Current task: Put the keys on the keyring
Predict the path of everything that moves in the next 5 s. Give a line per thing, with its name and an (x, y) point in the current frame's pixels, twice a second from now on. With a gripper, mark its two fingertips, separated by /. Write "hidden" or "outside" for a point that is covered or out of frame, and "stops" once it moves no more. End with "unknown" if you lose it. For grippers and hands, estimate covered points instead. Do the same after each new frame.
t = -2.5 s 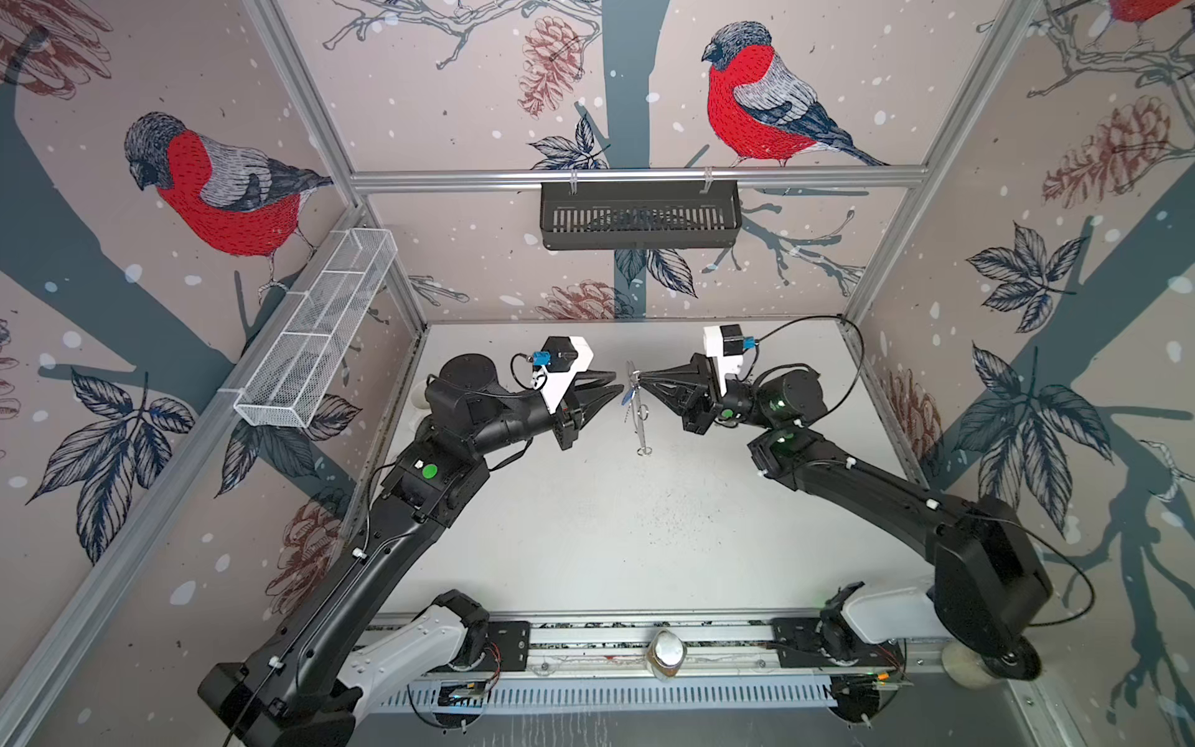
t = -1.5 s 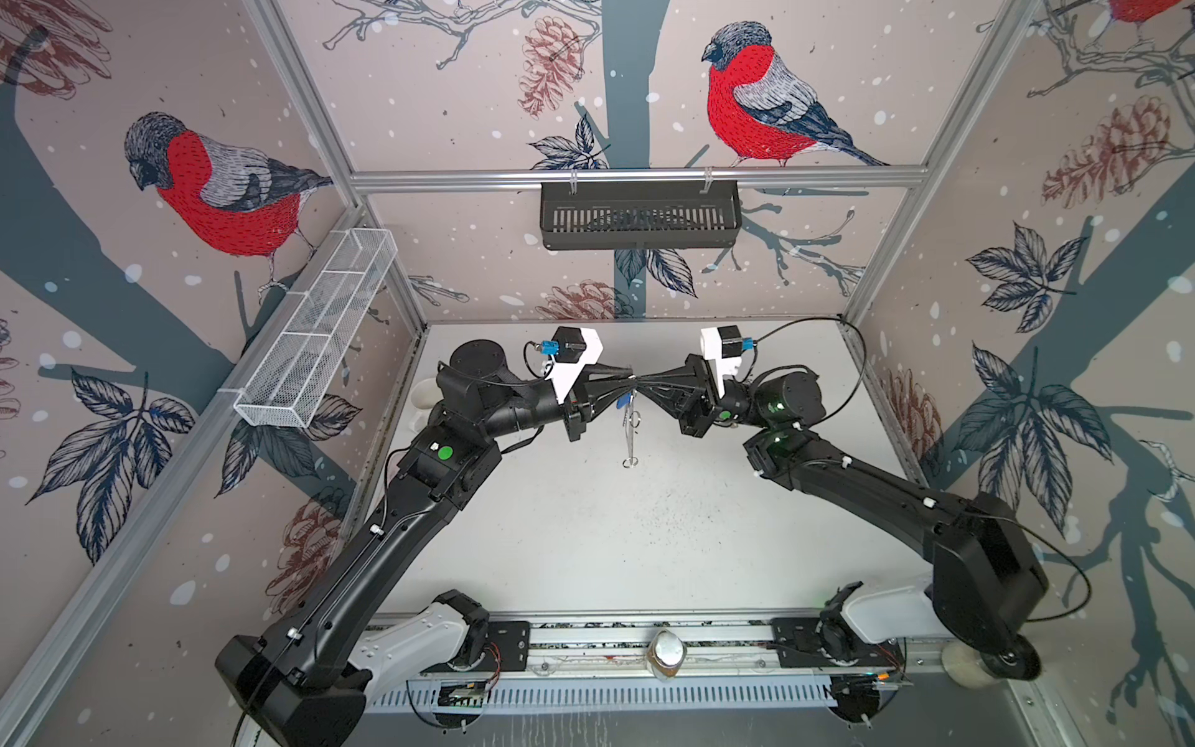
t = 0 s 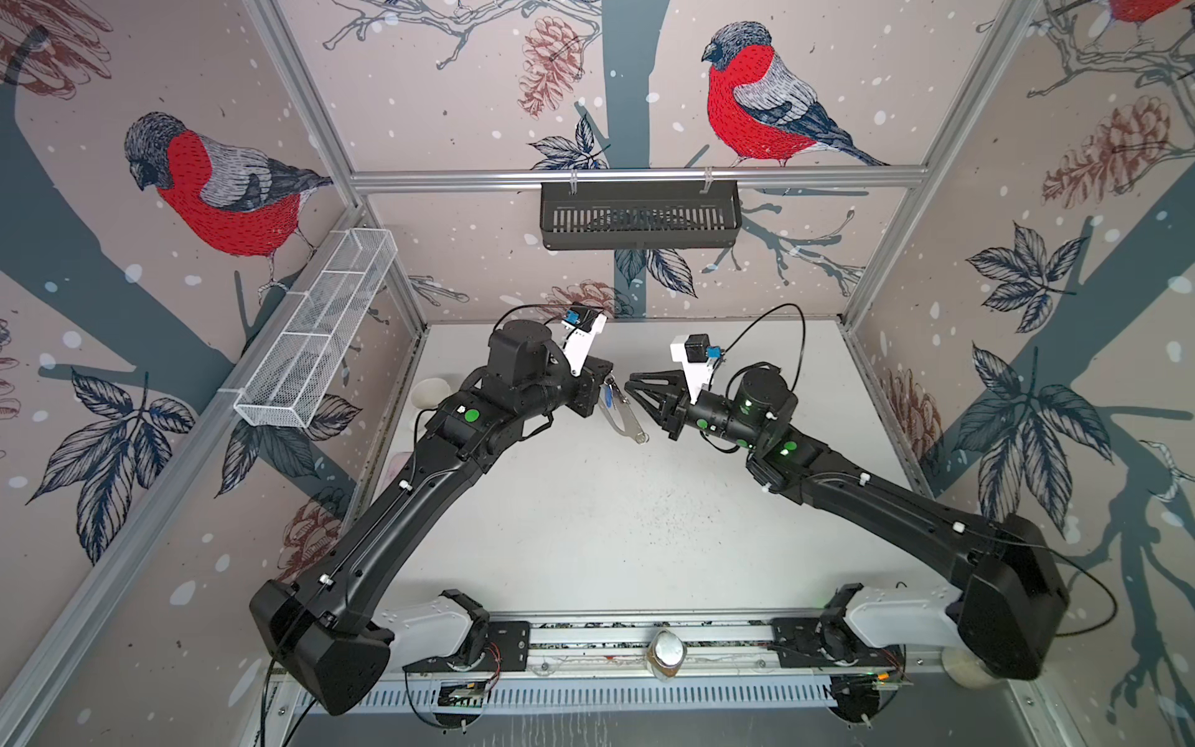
robot's right gripper: (627, 386)/(632, 378) (613, 386)/(617, 379) (616, 383)/(616, 383) (612, 376)/(613, 376) (612, 375)/(612, 375) (625, 388)/(636, 377) (635, 393)/(649, 380) (626, 407)/(635, 396) (620, 423)/(629, 410) (624, 431)/(634, 418) (621, 440)/(631, 425)

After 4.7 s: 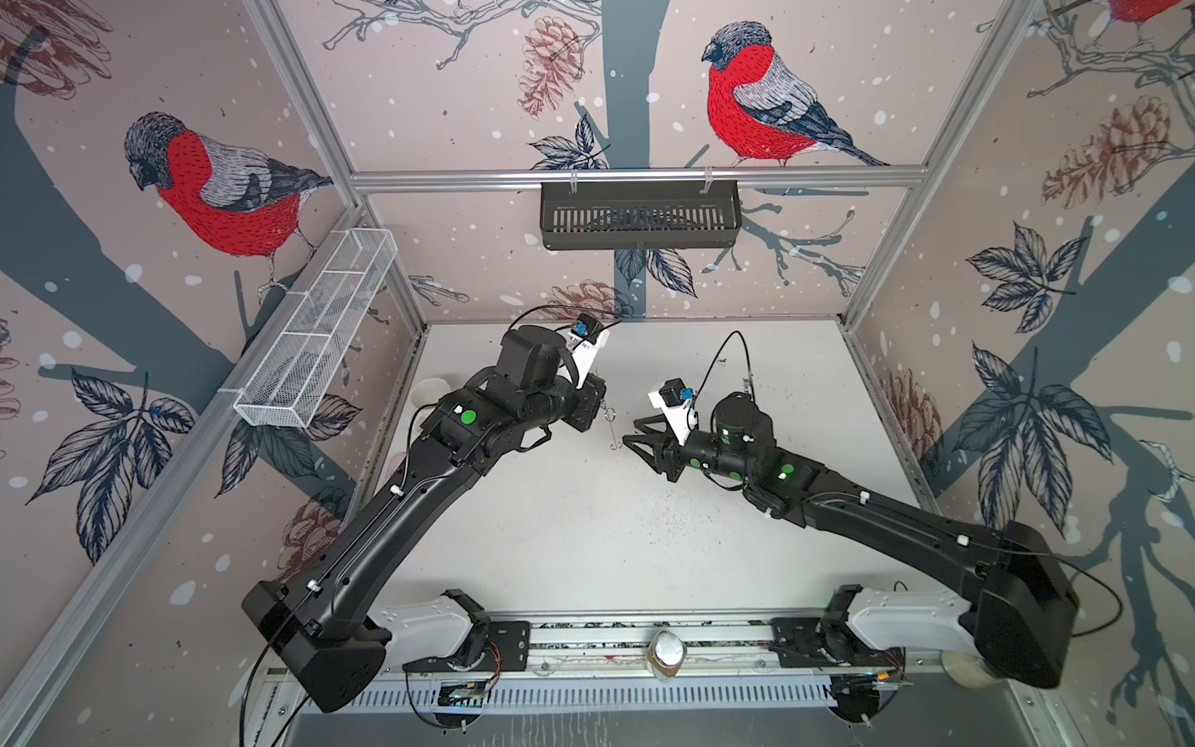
robot's right gripper: (623, 436)/(633, 422) (622, 435)/(633, 419) (619, 431)/(624, 412) (616, 430)/(618, 411) (612, 429)/(612, 412) (608, 429)/(607, 416) (608, 427)/(607, 420) (604, 425)/(604, 416) (599, 417)/(600, 408) (598, 413)/(599, 409) (605, 408)/(605, 408)

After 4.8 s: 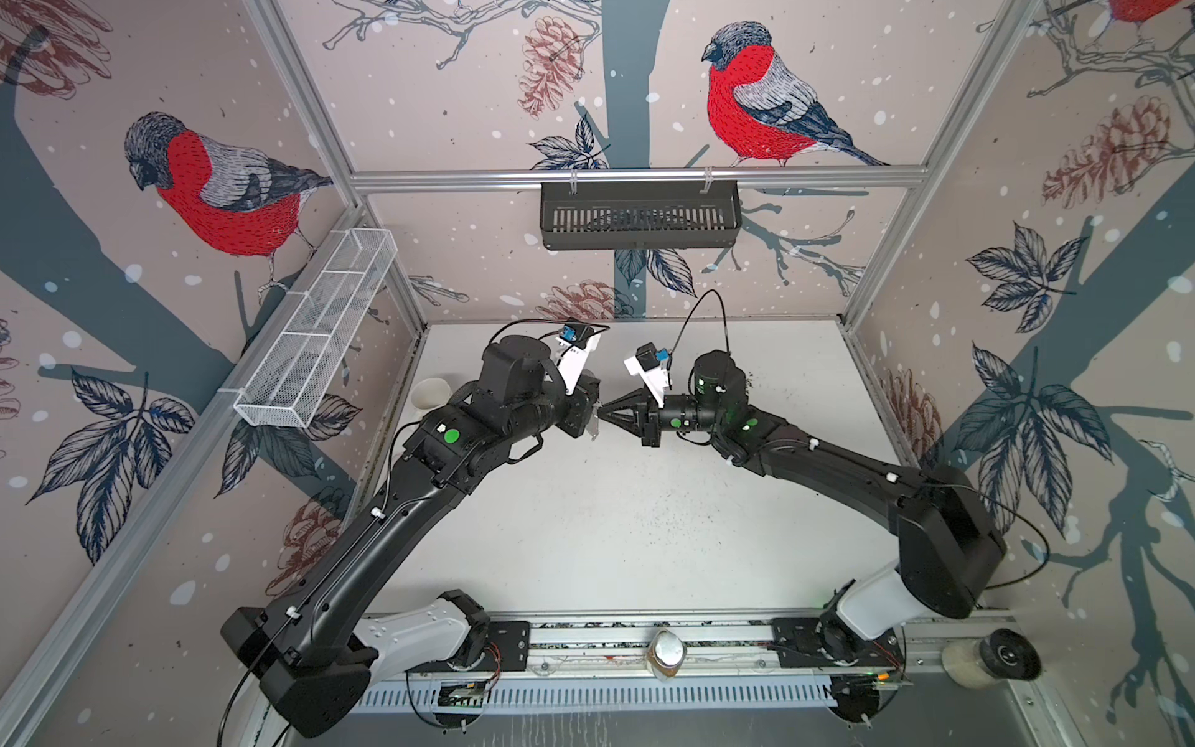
large metal keyring: (592, 403) (601, 394) (601, 394) (623, 394) (626, 427) (627, 434) (624, 438) (621, 443) stops
blue-capped key: hidden hidden (596, 402) (630, 420) (634, 442) (634, 452) (633, 458) (631, 464) stops
robot's left gripper: (598, 383)/(598, 384) (595, 384)/(596, 384) (593, 386)/(593, 386) (587, 386)/(598, 392) (593, 395)/(603, 402) (605, 409)/(613, 418) (617, 416)/(624, 426) (624, 420)/(629, 428) (624, 424)/(627, 429) stops
robot's right gripper: (601, 411)/(601, 410) (608, 403)/(608, 403) (617, 388)/(617, 388) (625, 381)/(625, 381) (632, 411)/(632, 411) (634, 421)/(634, 421) (635, 430)/(635, 430) (632, 434)/(632, 434) stops

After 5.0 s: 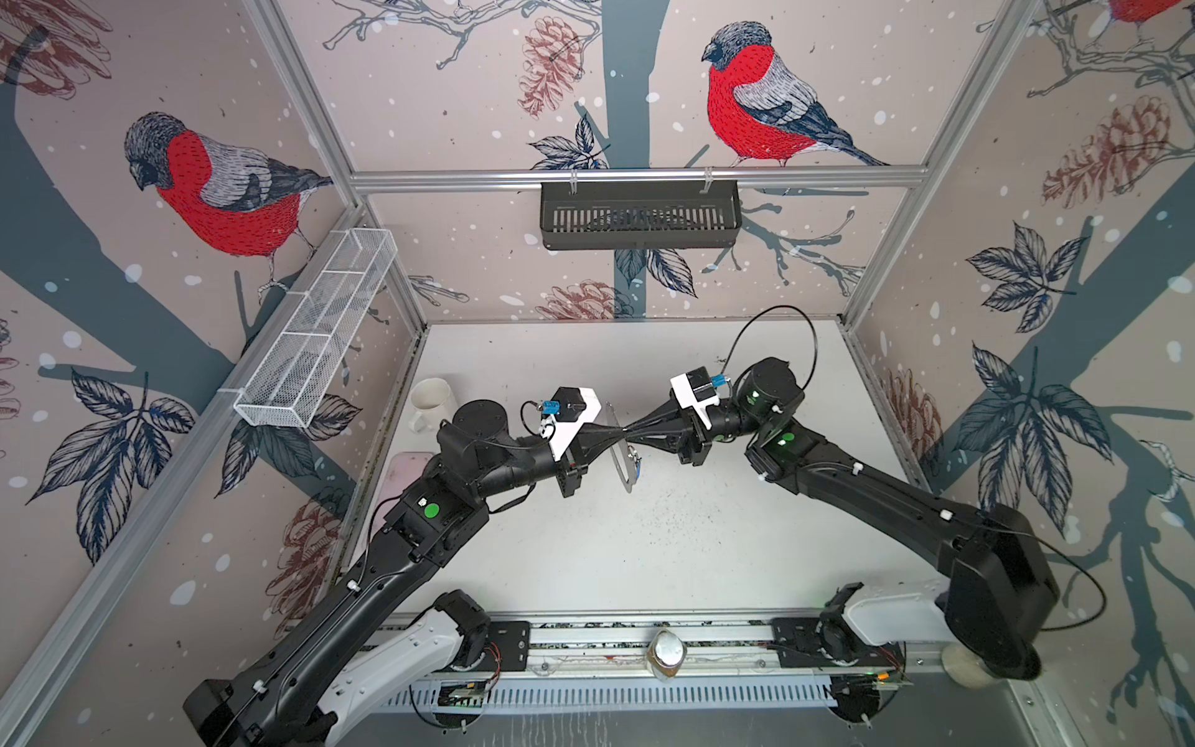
blue-capped key: (635, 469) (632, 467) (630, 438) (623, 439) (618, 444) (619, 443) (623, 440) (626, 440) (630, 442) (633, 444) (642, 455)
red-capped key: hidden hidden hidden hidden (724, 424) (724, 424) (723, 424) (711, 420) (696, 416) (682, 411) (672, 424)
robot's left gripper: (624, 432)/(624, 432) (621, 429)/(621, 429) (607, 405)/(607, 405) (598, 414)/(598, 414) (596, 414)/(596, 414) (597, 414)/(597, 414) (597, 410)/(598, 411) (599, 408)/(600, 408) (607, 402)/(608, 402) (614, 410)/(614, 410) (623, 420)/(623, 420)
robot's right gripper: (630, 441)/(629, 436) (640, 444)/(636, 428) (670, 392)/(677, 377) (731, 380)/(744, 380) (733, 407)/(744, 409) (729, 411)/(738, 413) (732, 413)/(734, 413) (734, 406)/(734, 406) (717, 396)/(717, 396) (695, 403)/(696, 402) (687, 417)/(687, 417)

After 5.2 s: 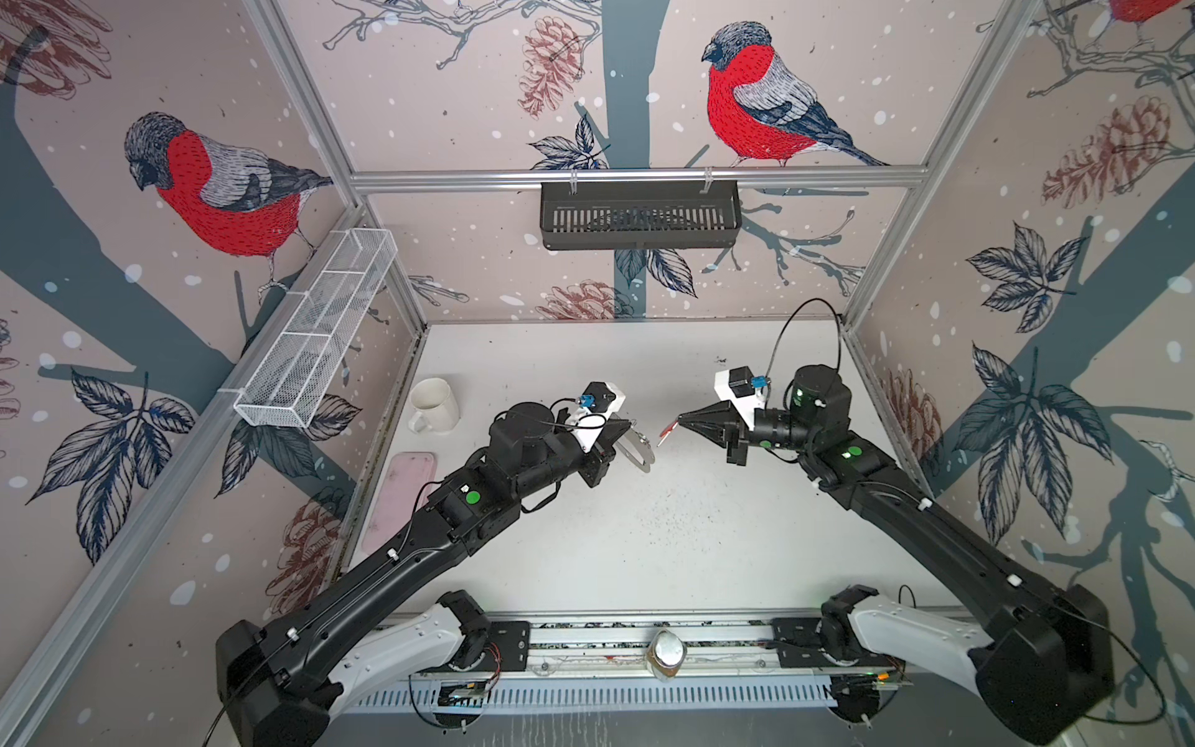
robot's right gripper: (680, 422)/(680, 421) (665, 429)/(665, 429) stops

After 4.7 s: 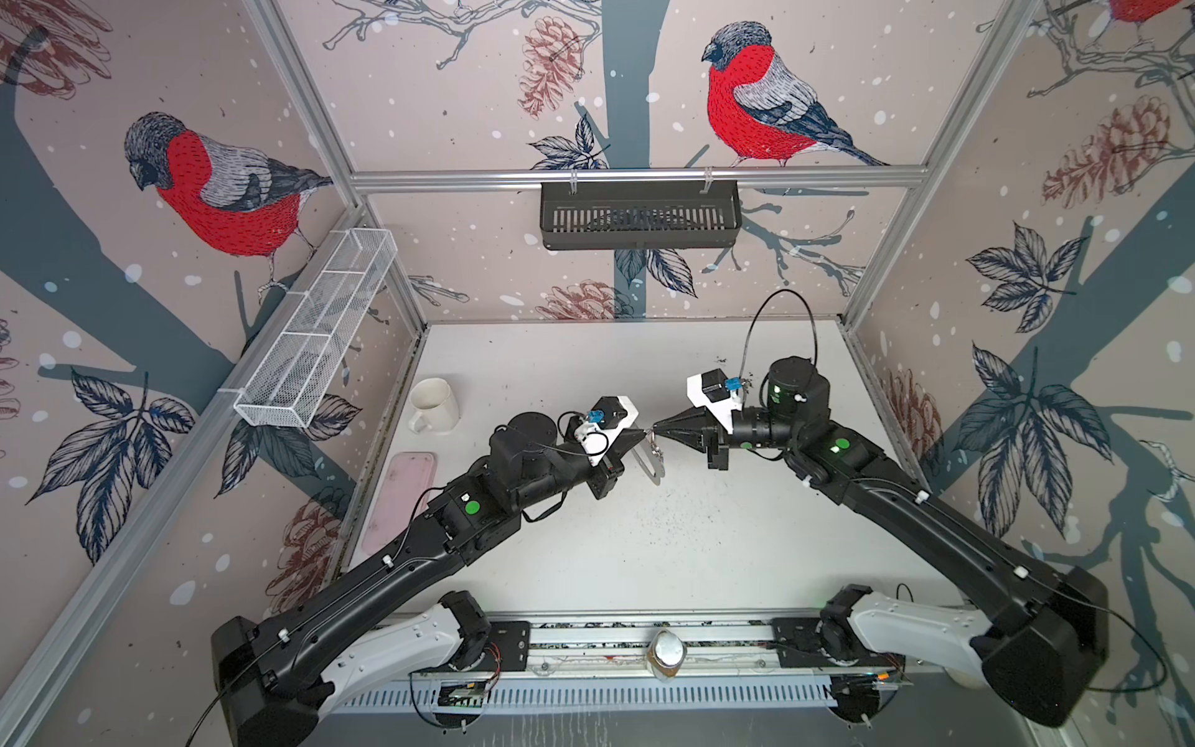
blue-capped key: (659, 471) (656, 472) (663, 476) (662, 478) (661, 481) (662, 485) (663, 488) (662, 489) (661, 490) (653, 493) (642, 488)
red-capped key: (654, 441) (651, 444) (655, 458) (655, 461) (656, 464) (659, 467) (660, 470) (658, 472) (657, 475) (653, 476) (643, 469)
robot's right gripper: (656, 429)/(656, 429) (655, 430)/(655, 429) (658, 434)/(659, 419) (672, 427)/(676, 414) (667, 437)/(670, 424) (666, 441)/(668, 434) (671, 452)/(671, 451) (660, 459)/(660, 459) (655, 461)/(655, 458) stops

